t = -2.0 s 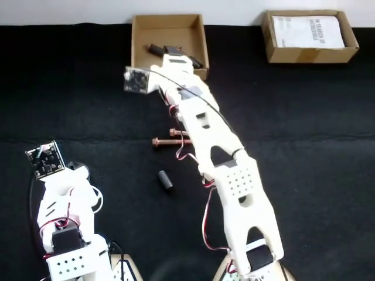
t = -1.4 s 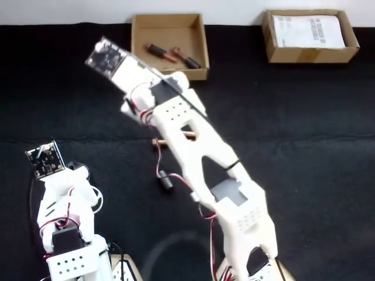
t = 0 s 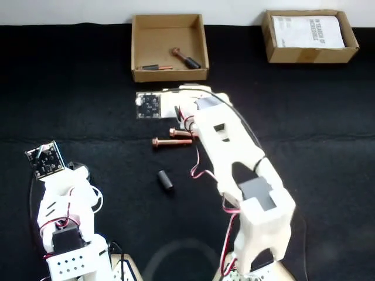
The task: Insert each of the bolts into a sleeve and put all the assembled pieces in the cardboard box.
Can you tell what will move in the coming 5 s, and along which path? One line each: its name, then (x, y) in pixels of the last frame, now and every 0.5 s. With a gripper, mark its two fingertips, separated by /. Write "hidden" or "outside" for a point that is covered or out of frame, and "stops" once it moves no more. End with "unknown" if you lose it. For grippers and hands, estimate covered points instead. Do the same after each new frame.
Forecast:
left gripper: (70, 164)/(74, 163) (65, 165)/(69, 164) (64, 165)/(69, 164) (64, 165)/(69, 164) (67, 170)/(71, 169) (71, 176)/(75, 174) (74, 178)/(79, 177) (83, 165)/(89, 163) (114, 136)/(124, 130) (149, 126)/(163, 116) (164, 131)/(176, 119)
right gripper: (191, 121)/(192, 98) (185, 113)/(185, 94) (180, 108)/(180, 97) (178, 110)/(178, 101) (192, 103)/(197, 94) (210, 92)/(221, 84) (232, 97)/(248, 90) (267, 155)/(281, 151) (278, 173)/(292, 171) (289, 183)/(303, 182) (290, 183)/(304, 182)

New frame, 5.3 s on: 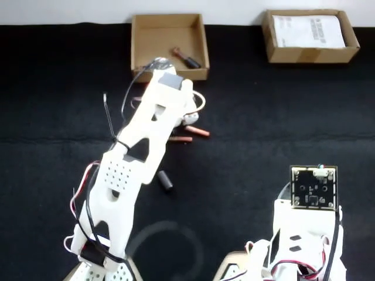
black sleeve: hidden hidden hidden hidden hidden hidden hidden (287, 146) (251, 146) (235, 153) (214, 148)
copper bolt: (190, 129) (198, 115) (202, 111) (202, 111) (201, 111) (201, 107) (203, 102) (199, 83) (178, 68) (160, 82) (175, 85)
left gripper: (173, 133)/(183, 120) (186, 113)/(195, 105) (191, 109)/(204, 98) (189, 108)/(201, 98) (189, 106)/(198, 99) (192, 100)/(200, 96) (197, 92)/(206, 91) (195, 71)/(206, 71) (170, 50)/(185, 52) (150, 59)/(168, 63) (166, 66)/(182, 69)
right gripper: (291, 183)/(305, 183) (287, 184)/(302, 183) (285, 184)/(299, 183) (285, 183)/(300, 182) (286, 181)/(300, 180) (289, 169)/(305, 169) (295, 152)/(312, 154) (278, 138)/(295, 140) (241, 139)/(258, 139) (226, 148)/(242, 147) (205, 144)/(221, 140)

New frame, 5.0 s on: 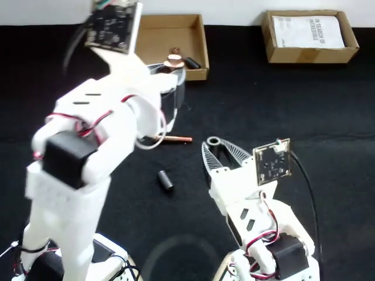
black sleeve: (214, 148) (214, 140) (214, 140) (214, 141) (213, 144) (216, 143) (219, 142) (217, 143) (216, 143) (220, 128) (224, 114)
copper bolt: (175, 85) (211, 93) (222, 105) (219, 106) (210, 80) (214, 93) (217, 106) (217, 122) (216, 139) (220, 128) (224, 116)
left gripper: (166, 66)/(182, 69) (204, 70)/(219, 77) (217, 85)/(231, 91) (212, 88)/(227, 94) (200, 62)/(215, 65) (204, 75)/(219, 79) (209, 89)/(223, 93) (208, 107)/(222, 112) (207, 126)/(221, 130) (167, 130)/(178, 132) (126, 133)/(134, 134)
right gripper: (205, 144)/(221, 140) (204, 137)/(221, 133) (205, 137)/(222, 134) (205, 138)/(221, 135) (203, 141)/(220, 137) (207, 140)/(223, 136) (210, 139)/(226, 135) (209, 140)/(225, 136) (207, 140)/(224, 137) (211, 125)/(228, 122) (215, 109)/(232, 106)

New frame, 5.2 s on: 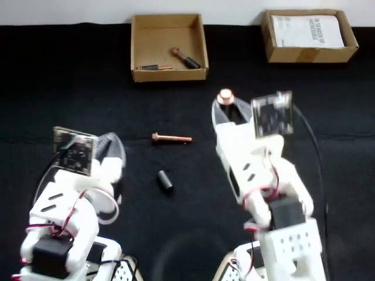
black sleeve: (226, 107) (207, 72) (185, 42) (173, 34) hidden hidden hidden hidden (182, 58) stops
copper bolt: (226, 111) (208, 76) (188, 45) (176, 35) hidden (184, 56) (184, 56) hidden (184, 56) stops
left gripper: (107, 135)/(114, 135) (90, 138)/(96, 138) (79, 148)/(84, 148) (72, 157)/(77, 157) (72, 161)/(77, 161) (74, 164)/(79, 163) (74, 164)/(80, 163) (75, 164)/(80, 164) (76, 171)/(81, 170) (65, 182)/(70, 180) (58, 187)/(63, 185)
right gripper: (216, 102)/(234, 99) (198, 70)/(211, 64) (179, 43)/(186, 35) (166, 37)/(170, 27) (164, 28)/(173, 9) (154, 28)/(163, 13) (158, 51)/(173, 41) (171, 78)/(191, 68) (181, 146)/(201, 133) (171, 171)/(191, 158) (165, 186)/(183, 173)

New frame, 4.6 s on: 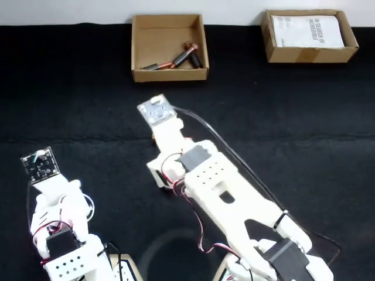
left gripper: (63, 183)/(68, 181) (57, 187)/(62, 185) (57, 187)/(62, 185) (57, 187)/(62, 185) (57, 187)/(62, 185) (57, 187)/(62, 185) (57, 187)/(62, 185) (58, 187)/(63, 184) (61, 179)/(66, 177) (64, 167)/(71, 165) (74, 156)/(81, 154)
right gripper: (170, 174)/(189, 162) (164, 187)/(182, 174) (161, 190)/(177, 176) (160, 184)/(176, 172) (161, 183)/(173, 175) (161, 182)/(171, 176) (162, 182)/(171, 176) (169, 152)/(179, 146) (190, 142)/(203, 138) (217, 160)/(233, 158) (239, 175)/(258, 175)

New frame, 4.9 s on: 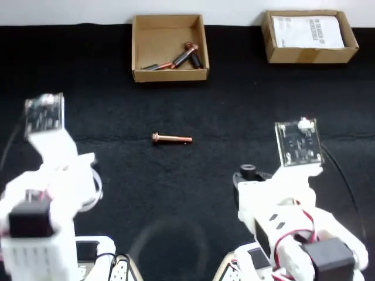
black sleeve: (248, 177) (253, 178) (257, 180) (262, 181) (260, 184) (258, 186) (258, 186) (257, 187) (256, 186) (256, 180) (257, 152)
copper bolt: (172, 138) (172, 137) (173, 137) (173, 136) (181, 116) (181, 116) (181, 116) (180, 114) (177, 114) (171, 114) (176, 90)
left gripper: (67, 157)/(75, 156) (99, 152)/(107, 146) (131, 147)/(139, 137) (162, 142)/(171, 128) (167, 113)/(175, 105) (171, 117)/(183, 106) (169, 115)/(179, 105) (168, 110)/(177, 103) (166, 108)/(174, 103) (164, 106)/(173, 104) (170, 76)/(181, 76)
right gripper: (238, 175)/(257, 174) (243, 176)/(262, 176) (247, 177)/(267, 178) (252, 179)/(271, 180) (250, 183)/(269, 184) (248, 185)/(268, 186) (248, 185)/(268, 186) (247, 186)/(266, 187) (246, 185)/(265, 186) (246, 178)/(265, 180) (247, 149)/(266, 151)

